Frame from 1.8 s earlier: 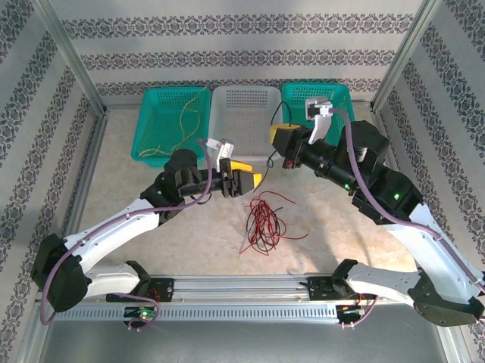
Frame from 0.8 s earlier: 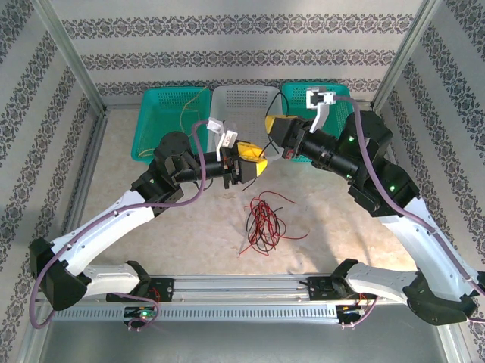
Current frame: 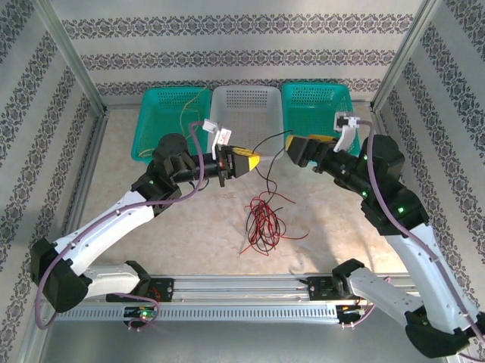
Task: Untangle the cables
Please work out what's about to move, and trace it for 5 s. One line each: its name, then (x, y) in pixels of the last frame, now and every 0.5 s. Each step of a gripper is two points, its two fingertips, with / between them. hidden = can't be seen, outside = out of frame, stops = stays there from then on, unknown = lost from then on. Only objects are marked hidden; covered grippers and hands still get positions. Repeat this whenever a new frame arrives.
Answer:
short black cable: (271, 163) (273, 166) (274, 169) (269, 164) (246, 130) (244, 106) (236, 119) (238, 132) (246, 136) stops
robot's left gripper: (258, 157)/(258, 157) (260, 161)/(260, 161) (257, 157)/(257, 157) (246, 145)/(246, 145) (231, 113)/(231, 113) (240, 81)/(240, 81) (230, 90)/(246, 87) (234, 100)/(255, 97) (233, 129)/(247, 128) (236, 183)/(240, 183) (245, 192)/(251, 192)
robot's right gripper: (287, 137)/(306, 138) (280, 154)/(293, 156) (283, 158)/(283, 159) (292, 158)/(294, 159) (298, 166)/(310, 172) (301, 177)/(314, 183) (293, 188)/(307, 192) (287, 189)/(301, 192) (283, 189)/(297, 192) (268, 206)/(280, 207) (281, 222)/(291, 223)

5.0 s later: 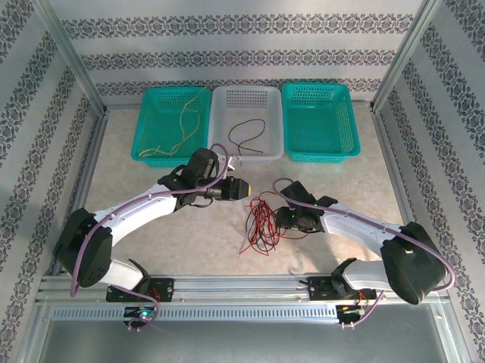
short red cable: (268, 210) (271, 208) (273, 186) (273, 164) (273, 155) (273, 150) (274, 145) (276, 136) (306, 118) (323, 108) (319, 116)
robot's left gripper: (244, 192)/(250, 192) (246, 194)/(254, 194) (250, 192)/(261, 192) (259, 175)/(269, 180) (260, 160)/(267, 172) (266, 169)/(269, 173) (272, 174)/(272, 174) (272, 164)/(272, 164) (230, 156)/(251, 165) (212, 162)/(239, 171) (216, 171)/(243, 179)
robot's right gripper: (280, 221)/(291, 222) (285, 225)/(285, 225) (280, 188)/(281, 188) (288, 161)/(289, 160) (288, 158)/(288, 158) (288, 151)/(289, 151) (288, 140)/(288, 140) (286, 132)/(287, 132) (332, 99)/(333, 100) (338, 93)/(338, 93) (328, 94)/(346, 97)

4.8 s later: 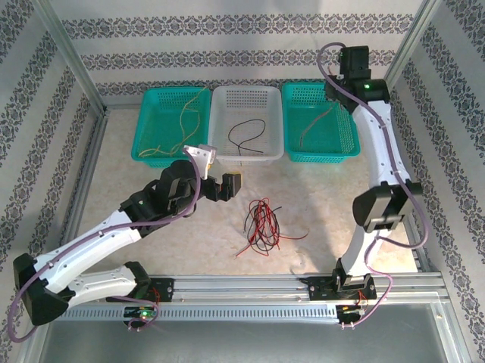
short red cable: (321, 108) (316, 124) stops
long red cable: (261, 218) (261, 218) (261, 218) (261, 218) (263, 212) (263, 197) (260, 183) (256, 173) (253, 164) stops
tangle of red and black cables: (264, 228) (264, 228) (264, 228) (264, 228) (265, 226) (261, 223) (255, 220) (250, 217) (246, 213) stops
robot's left gripper: (211, 165)/(238, 175) (221, 179)/(247, 186) (245, 199)/(256, 202) (258, 200)/(265, 202) (263, 202)/(263, 202) (263, 170)/(263, 170) (262, 153)/(262, 153) (251, 139)/(251, 139) (246, 133)/(246, 133) (244, 131)/(244, 131) (245, 134)/(245, 134)
robot's right gripper: (336, 88)/(342, 89) (325, 101)/(355, 108) (295, 169)/(317, 174) (287, 191)/(304, 197) (284, 191)/(301, 197) (264, 184)/(281, 186) (269, 193)/(282, 196) (274, 203)/(290, 206) (282, 179)/(302, 180) (266, 187)/(285, 185) (267, 170)/(287, 166)

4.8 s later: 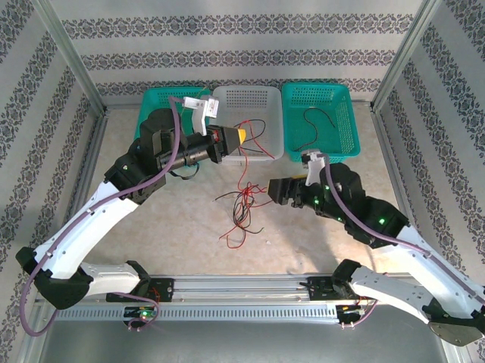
long red cable: (251, 160) (253, 165) (256, 157) (259, 150) (262, 150) (262, 141) (262, 141) (259, 140) (253, 137) (253, 134) (256, 133)
tangle of red and black cables: (244, 212) (246, 212) (247, 212) (252, 211) (267, 213) (258, 210) (261, 213) (269, 207) (272, 204) (272, 206) (271, 208)
robot's left gripper: (244, 132)/(244, 132) (249, 139)/(249, 139) (253, 149)/(253, 149) (252, 171)/(262, 178) (259, 170)/(259, 170) (256, 164)/(256, 164) (256, 162)/(256, 162) (253, 160)/(253, 160) (247, 155)/(247, 155) (246, 151)/(246, 151) (248, 150)/(248, 150)
robot's right gripper: (269, 182)/(288, 180) (260, 159)/(274, 155) (281, 141)/(282, 141) (288, 122)/(289, 122) (287, 119)/(288, 119) (276, 148)/(300, 145) (270, 183)/(291, 180) (299, 176)/(305, 178) (303, 193)/(309, 197) (271, 183)/(288, 181) (260, 171)/(276, 168)

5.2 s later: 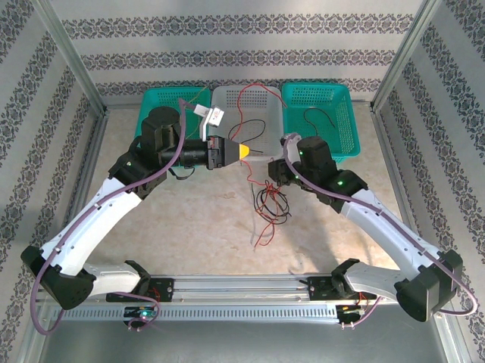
long red cable: (256, 133) (222, 131) (212, 128) (217, 110) (221, 90) (214, 82) (211, 78) (214, 78) (217, 79) (222, 78) (222, 80)
robot's left gripper: (248, 150)/(248, 150) (200, 135)/(201, 135) (194, 128)/(195, 128) (206, 109)/(206, 109) (212, 83)/(212, 83) (197, 46)/(197, 46) (196, 51)/(196, 51) (210, 71)/(210, 71) (211, 61)/(211, 61) (212, 50)/(213, 50) (212, 53)/(212, 53)
robot's right gripper: (270, 166)/(274, 165) (306, 183)/(306, 183) (304, 191)/(315, 198) (280, 183)/(298, 187) (274, 209)/(284, 213) (275, 211)/(284, 215) (278, 201)/(296, 206) (255, 175)/(273, 177) (257, 195)/(266, 197) (253, 192)/(272, 195) (245, 173)/(256, 173)

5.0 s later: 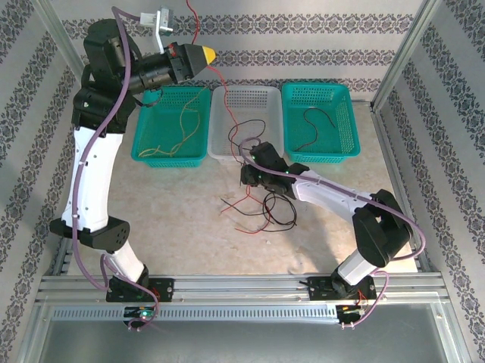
long red cable: (222, 80) (209, 73) (186, 46) (230, 64) (274, 81) (301, 98) (303, 114) (306, 131) (305, 134) stops
tangle of red and black cables: (262, 206) (279, 219) (277, 215) stops
robot's left gripper: (212, 53)/(212, 53) (182, 33)/(182, 33) (166, 27)/(166, 27) (224, 24)/(224, 24) (279, 64)/(279, 64) (297, 99)/(297, 99) (304, 130)/(314, 128) (286, 129)/(306, 128) (272, 115)/(292, 116) (217, 138)/(231, 137) (216, 164)/(227, 162)
robot's right gripper: (246, 173)/(256, 174) (275, 209)/(277, 210) (277, 199)/(294, 202) (296, 178)/(317, 182) (325, 193)/(345, 201) (330, 199)/(351, 208) (328, 184)/(349, 194) (324, 168)/(344, 180) (307, 160)/(323, 171) (286, 166)/(302, 172) (261, 193)/(276, 193)

